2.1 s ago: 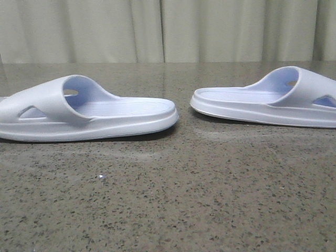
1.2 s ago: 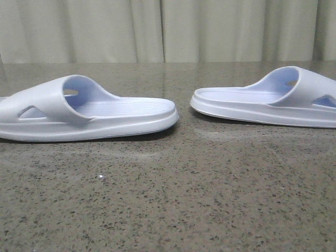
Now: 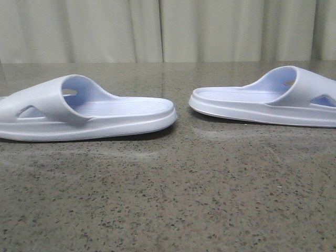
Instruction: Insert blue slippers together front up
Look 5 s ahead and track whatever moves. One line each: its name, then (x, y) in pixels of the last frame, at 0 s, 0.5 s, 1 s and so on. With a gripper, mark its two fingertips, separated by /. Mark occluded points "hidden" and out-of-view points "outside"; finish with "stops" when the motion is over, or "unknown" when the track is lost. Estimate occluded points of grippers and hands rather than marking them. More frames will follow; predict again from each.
pale blue slipper: (276, 101) (276, 101) (276, 101) (276, 101) (276, 101) (276, 101) (276, 101) (275, 100) (272, 98) (270, 96) (270, 96)

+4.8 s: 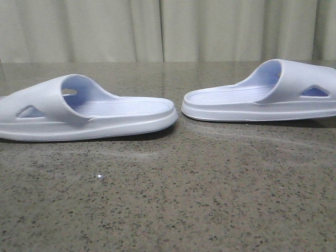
pale blue slipper: (81, 112) (82, 111) (67, 96) (61, 82) (66, 68) (72, 59) (76, 72) (81, 85) (88, 81) (90, 80) (85, 87)
pale blue slipper: (270, 96) (270, 96) (267, 71) (258, 49) (239, 30) (219, 18) (198, 35) (177, 52) (163, 56) (157, 58) (152, 67)
left gripper: outside (9, 97)/(2, 119) outside outside outside outside outside (6, 45)/(1, 63) (18, 56)/(10, 71) (22, 61)/(13, 75) (17, 67)/(8, 82)
right gripper: outside outside outside outside outside outside outside (244, 27)/(255, 39) (227, 39)/(238, 49) (236, 37)/(246, 49) (268, 30)/(277, 44)

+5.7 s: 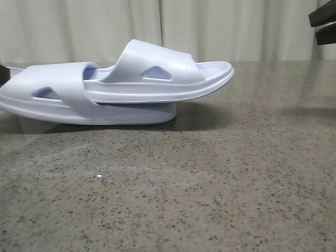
pale blue slipper: (80, 97) (80, 86) (82, 101) stops
pale blue slipper: (145, 78) (152, 76) (138, 73) (137, 73) (137, 73) stops
left gripper: (10, 75)/(3, 91) (10, 26)/(3, 62) outside outside outside outside outside outside outside outside outside
right gripper: (310, 20)/(317, 38) (323, 17)/(330, 35) (327, 11)/(334, 28) outside outside outside outside outside outside outside outside

